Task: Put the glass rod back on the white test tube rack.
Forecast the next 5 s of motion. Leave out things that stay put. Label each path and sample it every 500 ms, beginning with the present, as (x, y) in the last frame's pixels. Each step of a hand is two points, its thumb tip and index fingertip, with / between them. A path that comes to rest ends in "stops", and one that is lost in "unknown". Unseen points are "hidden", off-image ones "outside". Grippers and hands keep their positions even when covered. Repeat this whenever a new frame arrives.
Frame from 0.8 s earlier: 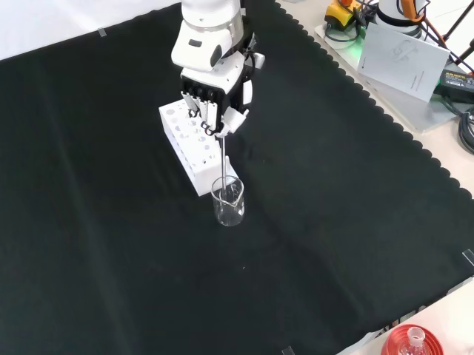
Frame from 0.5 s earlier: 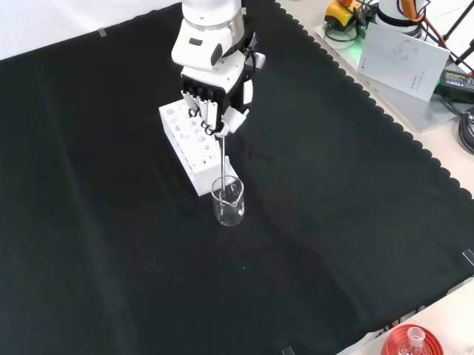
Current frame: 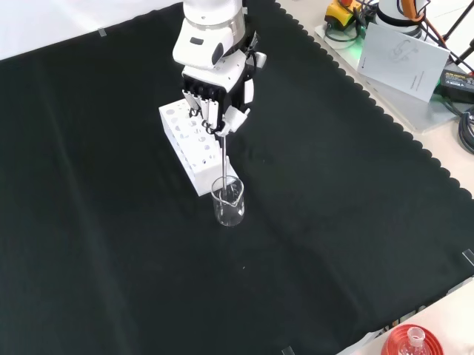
glass rod: (224, 160) (220, 147) (213, 128) (203, 113) (193, 98) (174, 73) (165, 61) (168, 60) (175, 63) (178, 67) (179, 71)
white five-fingered robot hand: (227, 129)/(220, 134) (224, 115)/(216, 119) (214, 90)/(206, 94) (206, 75)/(197, 78) (198, 60)/(189, 62) (181, 37)/(170, 37) (172, 26)/(160, 24) (175, 27)/(163, 25) (181, 32)/(169, 30) (184, 36)/(172, 34) (185, 41)/(172, 39)

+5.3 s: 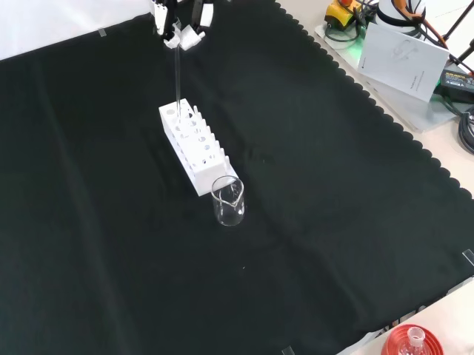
glass rod: (178, 74) (177, 78) (176, 84) (173, 97) (172, 103) (172, 106) (173, 109) stops
white five-fingered robot hand: (184, 44)/(171, 43) (182, 48)/(170, 47) (181, 53)/(168, 53) (176, 69)/(164, 70) (173, 75)/(161, 77) (173, 79)/(160, 81) (173, 82)/(160, 84) (173, 84)/(160, 87) (173, 86)/(161, 89) (178, 84)/(153, 88) (186, 78)/(139, 84)

